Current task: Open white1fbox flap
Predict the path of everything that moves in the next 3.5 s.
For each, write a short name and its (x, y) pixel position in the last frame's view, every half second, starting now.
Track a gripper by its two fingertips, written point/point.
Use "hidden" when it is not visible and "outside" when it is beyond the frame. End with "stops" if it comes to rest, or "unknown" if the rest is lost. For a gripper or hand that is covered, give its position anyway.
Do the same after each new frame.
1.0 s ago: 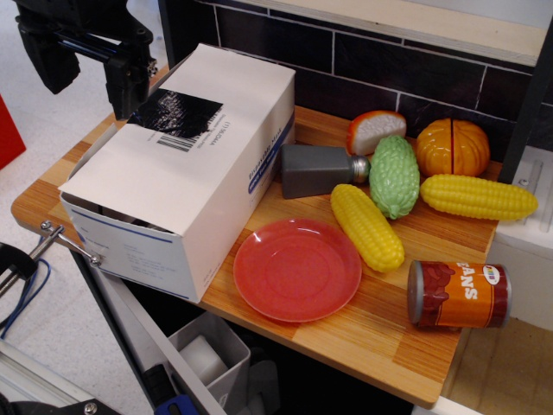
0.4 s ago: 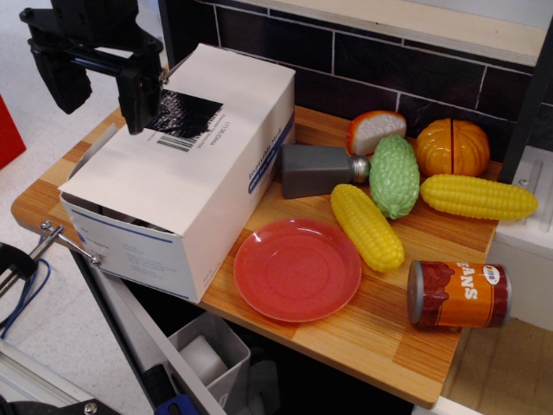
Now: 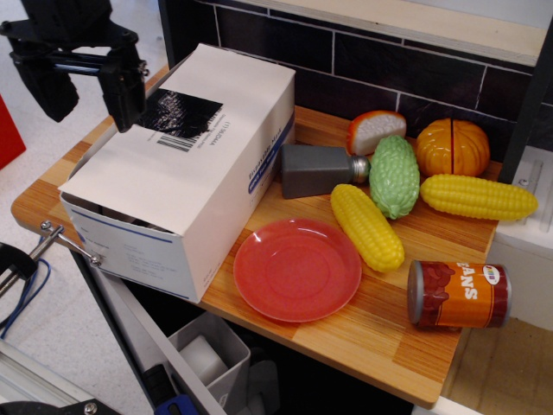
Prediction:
white cardboard box with flap: (181, 171) (181, 171) (181, 171) (184, 170) (189, 169) (200, 168) (211, 167) (206, 176)
red plate: (297, 270) (297, 270) (297, 270) (297, 270) (297, 270) (311, 278) (324, 286) (324, 286)
gray shaker: (321, 170) (321, 170) (321, 170) (321, 170) (322, 170) (328, 169) (334, 168) (334, 168)
green toy bitter gourd: (394, 176) (394, 176) (394, 176) (395, 176) (396, 176) (402, 179) (408, 182) (408, 182)
yellow toy corn cob: (478, 197) (478, 197) (478, 197) (478, 197) (479, 197) (485, 199) (491, 201) (491, 201)
orange toy pumpkin: (453, 150) (453, 150) (453, 150) (453, 150) (453, 150) (459, 153) (465, 155) (465, 155)
black robot gripper: (58, 121)/(124, 131) (46, 159)/(109, 164) (54, 189)/(117, 193) (70, 172)/(134, 174) (92, 142)/(158, 143) (146, 102)/(220, 107) (200, 61)/(282, 71) (269, 75)/(358, 99)

